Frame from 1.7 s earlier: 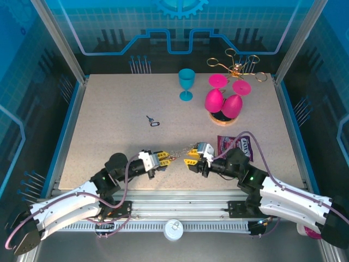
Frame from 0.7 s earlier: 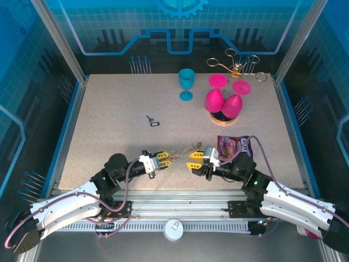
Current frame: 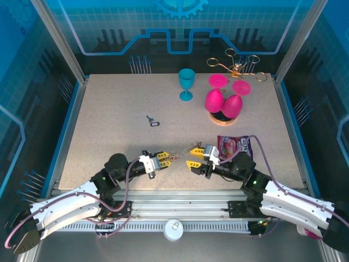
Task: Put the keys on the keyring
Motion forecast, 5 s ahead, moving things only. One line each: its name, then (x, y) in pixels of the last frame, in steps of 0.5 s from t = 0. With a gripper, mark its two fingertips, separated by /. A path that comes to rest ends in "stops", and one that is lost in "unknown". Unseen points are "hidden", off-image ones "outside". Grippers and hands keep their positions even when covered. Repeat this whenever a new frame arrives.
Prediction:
large metal keyring with tagged keys: (181, 152) (180, 154) (179, 155) (179, 155) (180, 156) (181, 157) (180, 165) (179, 164) stops
robot's left gripper: (172, 157)/(172, 159) (172, 157)/(172, 160) (172, 158)/(172, 160) (172, 158)/(172, 160) (166, 156)/(170, 168) (166, 152)/(170, 160) (174, 152)/(176, 159) (177, 154)/(179, 158) stops
robot's right gripper: (187, 161)/(190, 153) (186, 160)/(188, 153) (185, 157)/(187, 153) (186, 153)/(186, 153) (185, 152)/(185, 151) (184, 154)/(184, 153) (182, 159)/(182, 159) (181, 159)/(181, 159) (180, 157)/(180, 157) (183, 153)/(184, 147) (181, 160)/(181, 155)

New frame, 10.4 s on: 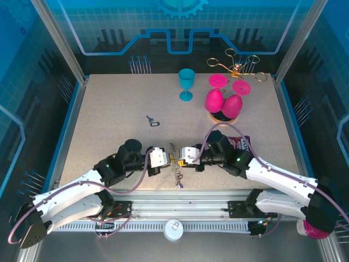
large metal keyring with tagged keys: (176, 164) (175, 165) (175, 167) (176, 168) (176, 169) (174, 166) (173, 166) (172, 168) (165, 160) (153, 150) (144, 145)
robot's left gripper: (173, 160)/(173, 160) (173, 160)/(173, 161) (172, 158)/(172, 162) (172, 160)/(172, 160) (171, 161)/(171, 161) (171, 161)/(171, 161) (171, 161)/(171, 161) (171, 160)/(171, 161) (170, 158)/(170, 158) (153, 147)/(153, 147) (127, 135)/(127, 135)
robot's right gripper: (179, 161)/(179, 157) (176, 161)/(176, 159) (175, 161)/(175, 160) (174, 160)/(174, 160) (177, 160)/(177, 157) (175, 161)/(175, 158) (174, 161)/(174, 159) (173, 161)/(173, 160) (175, 161)/(175, 154) (177, 132)/(180, 128) (151, 118)/(157, 114)

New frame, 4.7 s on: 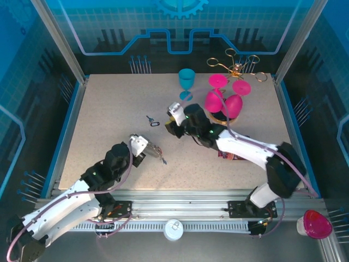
large metal keyring with tagged keys: (148, 146) (141, 144) (135, 141) (129, 139) (138, 144) (147, 150) (154, 154) (155, 154) (156, 153) (158, 155) (161, 158)
key with black tag: (153, 122) hidden hidden hidden hidden hidden hidden hidden hidden (187, 161) (182, 159)
robot's left gripper: (142, 142)/(142, 142) (125, 134)/(125, 134) (123, 133)/(123, 133) (123, 133)/(123, 133) (136, 138)/(136, 138) (151, 146)/(151, 146) (152, 148)/(152, 148) stops
robot's right gripper: (167, 124)/(171, 120) (148, 122)/(154, 118) (148, 123)/(153, 120) (152, 123)/(152, 123) (170, 134)/(171, 134) (189, 157)/(189, 157) (186, 160)/(191, 157) (183, 159)/(188, 156) (184, 160)/(186, 158) (185, 159)/(185, 158) (185, 156)/(185, 155)

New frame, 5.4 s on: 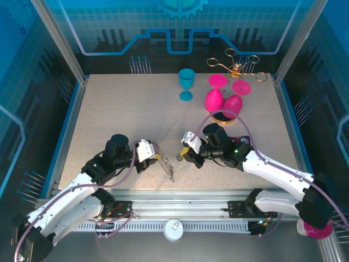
large metal keyring with tagged keys: (164, 161) (165, 163) (165, 161) (165, 161) (164, 159) (164, 156) (163, 154) (162, 153) (162, 152) (162, 153) (165, 156)
key with black tag: (179, 158) (175, 162) (171, 161) (169, 159) (168, 156) (166, 153) (165, 151) (164, 149) (164, 149) (164, 151) (166, 154)
robot's left gripper: (160, 155)/(160, 155) (163, 158)/(163, 158) (162, 156)/(162, 157) (163, 156)/(163, 156) (162, 154)/(162, 154) (161, 151)/(161, 151) (160, 147)/(160, 147) (159, 146)/(159, 146) (159, 147)/(159, 147) (160, 146)/(160, 146) (162, 151)/(162, 151)
robot's right gripper: (182, 154)/(182, 154) (176, 157)/(176, 157) (170, 159)/(170, 159) (168, 156)/(168, 156) (167, 153)/(167, 152) (166, 150)/(167, 149) (165, 147)/(165, 146) (166, 145)/(166, 145) (166, 144)/(166, 144) (168, 143)/(173, 138) (175, 151)/(176, 142)

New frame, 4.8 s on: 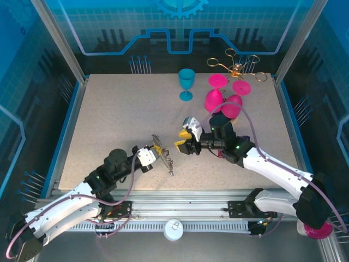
large metal keyring with tagged keys: (163, 154) (167, 159) (169, 162) (168, 161) stops
key with black tag: (166, 152) (167, 156) (169, 157) (169, 156) (168, 155) (168, 156) stops
robot's left gripper: (160, 149)/(160, 149) (165, 153)/(165, 153) (166, 155)/(166, 155) (166, 150)/(166, 151) stops
robot's right gripper: (176, 144)/(179, 136) (172, 156)/(171, 148) (170, 155)/(169, 154) (169, 151)/(169, 150) (170, 156)/(169, 149) (171, 154)/(171, 151) (171, 155)/(171, 150) (173, 153)/(172, 147) (171, 152)/(171, 149) (172, 152)/(172, 151) (172, 155)/(172, 150)

